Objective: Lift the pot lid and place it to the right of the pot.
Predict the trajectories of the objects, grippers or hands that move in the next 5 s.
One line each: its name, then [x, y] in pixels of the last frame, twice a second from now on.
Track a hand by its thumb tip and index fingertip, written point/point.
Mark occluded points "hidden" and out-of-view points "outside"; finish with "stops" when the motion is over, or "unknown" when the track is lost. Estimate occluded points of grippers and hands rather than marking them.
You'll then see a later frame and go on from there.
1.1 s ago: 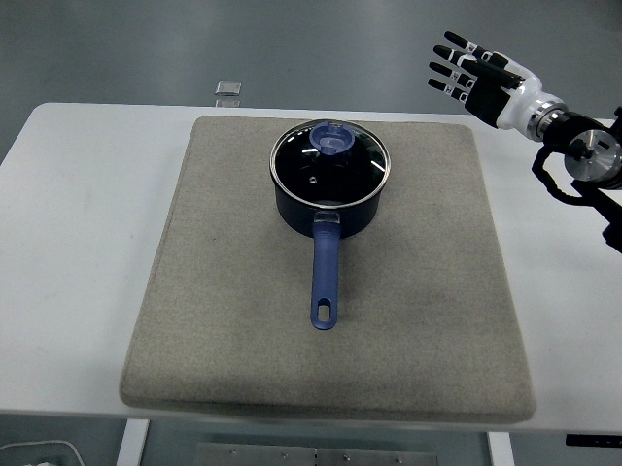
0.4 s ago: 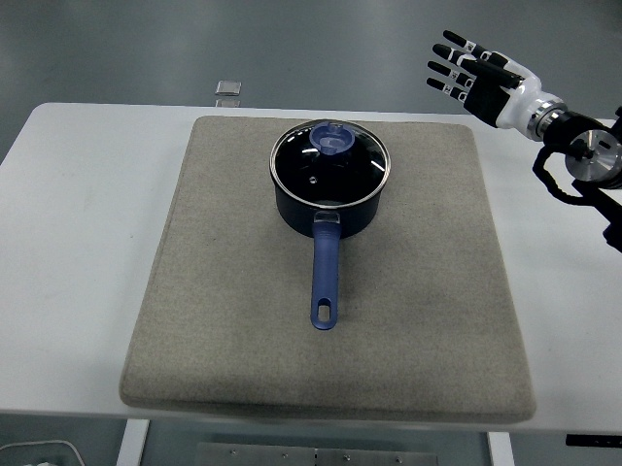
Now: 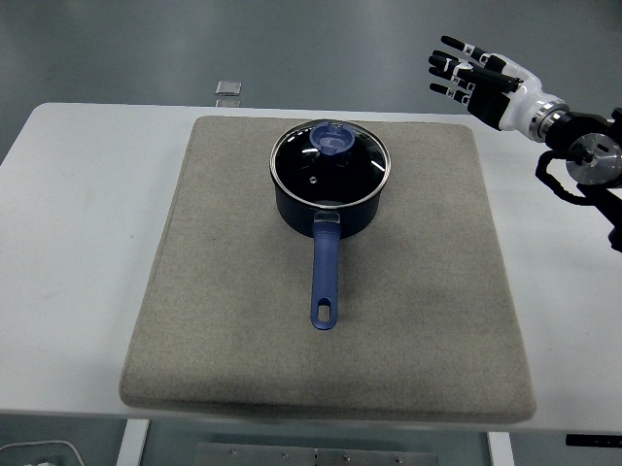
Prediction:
white and black robot hand: [451, 71]/[442, 39] [420, 82]/[430, 49] [382, 94]/[383, 41] [363, 125]/[345, 61] [360, 147]/[317, 91] [347, 158]/[297, 107] [350, 161]/[301, 118] [349, 159]/[305, 125] stops

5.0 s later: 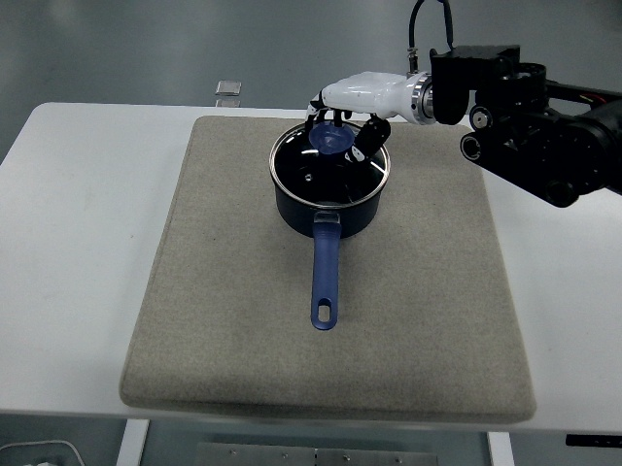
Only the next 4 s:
glass pot lid with blue knob: [329, 162] [336, 149] [376, 125] [421, 117] [443, 143] [440, 172] [434, 178] [430, 181] [430, 181]
white and black robot hand: [347, 157]/[307, 129] [354, 143]/[314, 114] [387, 122]/[358, 89] [432, 114]/[407, 80] [452, 141]/[430, 108] [447, 170]/[426, 137] [441, 169]/[422, 127] [430, 143]/[420, 89] [419, 117]/[421, 65]

